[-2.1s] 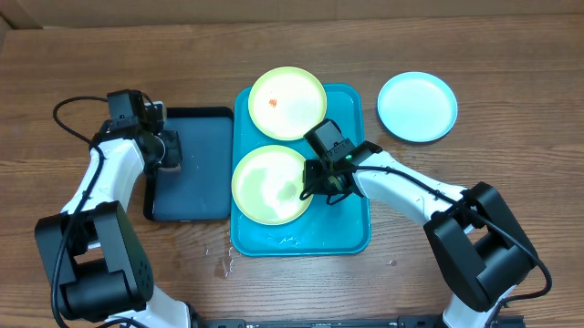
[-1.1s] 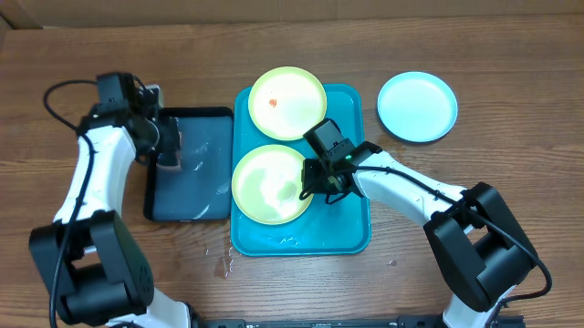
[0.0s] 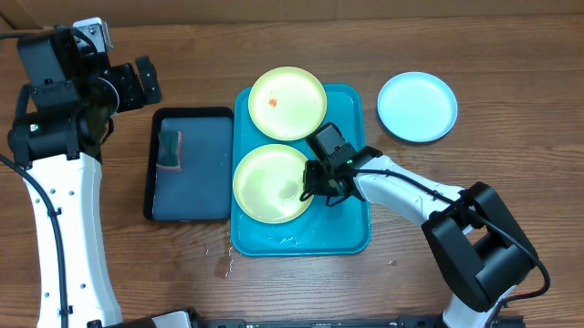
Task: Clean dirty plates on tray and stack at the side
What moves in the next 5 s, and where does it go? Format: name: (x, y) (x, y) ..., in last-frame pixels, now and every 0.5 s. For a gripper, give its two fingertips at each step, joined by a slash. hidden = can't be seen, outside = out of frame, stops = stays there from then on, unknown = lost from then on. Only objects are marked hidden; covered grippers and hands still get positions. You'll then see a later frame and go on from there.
yellow plate: (273, 183) (272, 179) (271, 165) (268, 151) (244, 151) (207, 153) (191, 155) (176, 148) (161, 141) (145, 153) (140, 154)
robot's right gripper: (313, 184)/(316, 184) (321, 190)/(321, 190) (323, 174)/(323, 174) (310, 156)/(310, 156) (286, 155)/(287, 155) (252, 155)/(252, 155) (238, 150)/(239, 150) (220, 126)/(220, 126) (204, 118)/(205, 118) (177, 135)/(177, 135) (180, 129)/(180, 129)

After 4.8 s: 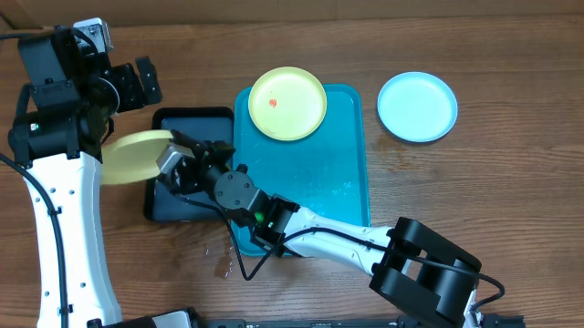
yellow plate: (138, 158) (143, 149) (154, 153) (167, 158) (234, 118) (350, 71) (425, 62) (428, 83) (412, 99) (399, 93) (398, 91)
robot's right gripper: (177, 132)/(177, 132) (183, 127)/(183, 127) (195, 127)/(195, 126) (215, 148)/(215, 148) (284, 99)/(284, 99) (405, 77)/(405, 77) (484, 83)/(484, 83) (453, 110)/(453, 110) (434, 119)/(447, 127) (391, 126)/(418, 129) (390, 110)/(412, 112)

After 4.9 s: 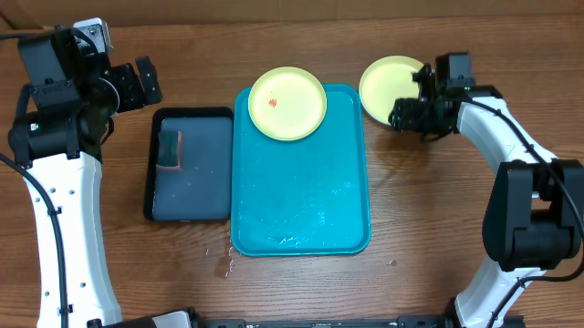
yellow plate: (398, 91) (398, 91) (400, 102) (402, 110) stops
yellow plate with red stain: (287, 103) (287, 103) (287, 103) (287, 103) (287, 103) (287, 103) (287, 103) (287, 103) (287, 103) (287, 103) (293, 128)
robot's right gripper: (390, 119)/(415, 121) (395, 101)/(398, 101) (397, 123)/(401, 123) (400, 137)/(404, 138) (351, 85)/(385, 84) (304, 91)/(334, 88) (306, 100)/(334, 99) (314, 106)/(331, 105) (323, 104)/(330, 104) (324, 105)/(330, 105) (331, 118)/(331, 118)

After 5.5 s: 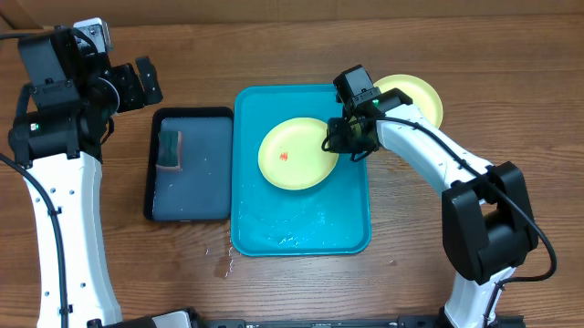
robot's right gripper: (339, 146)/(339, 146) (316, 151)/(355, 154) (317, 155)/(356, 158) (317, 155)/(356, 158) (307, 133)/(345, 135) (324, 151)/(349, 153) (330, 159)/(345, 160) (333, 160)/(340, 161) stops

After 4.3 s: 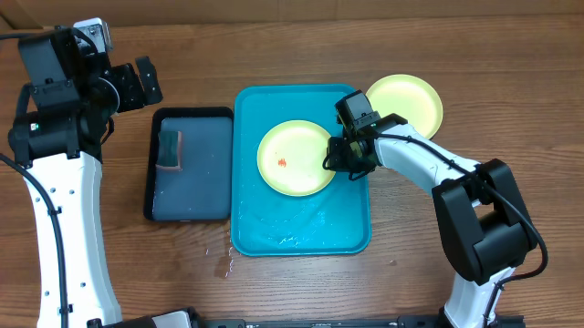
robot's left gripper: (102, 83)/(154, 72) (102, 84)/(154, 72) (102, 83)/(154, 72) (102, 84)/(154, 72) (102, 83)/(154, 72) (102, 83)/(154, 72) (96, 66)/(148, 54) (132, 121)/(177, 105) (163, 141)/(171, 138) (159, 145)/(173, 141) (161, 150)/(178, 147)

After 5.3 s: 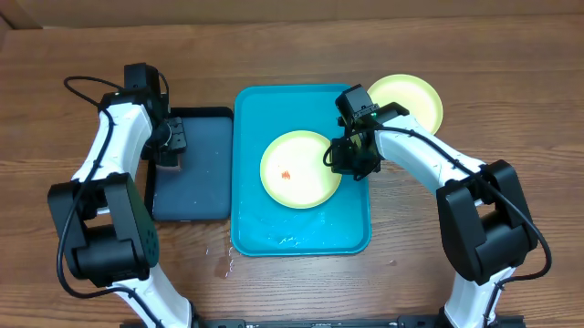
green and pink sponge: (170, 150) (170, 150) (170, 150) (172, 151) (178, 150) (185, 143) (190, 145) stops
robot's left gripper: (160, 152)/(178, 149) (163, 154)/(176, 151) (164, 155)/(175, 152) (171, 154)/(173, 153) (180, 148)/(180, 148) (185, 145)/(186, 145) (192, 146)/(192, 146) (189, 147)/(189, 147) (185, 147)/(185, 147) (185, 147)/(185, 147) (192, 146)/(192, 146)
robot's right gripper: (342, 170)/(342, 170) (342, 170)/(342, 170) (342, 170)/(342, 170) (342, 170)/(342, 170) (340, 167)/(342, 167) (333, 167)/(338, 167) (332, 163)/(333, 163) (329, 162)/(336, 163) (329, 164)/(337, 164) stops

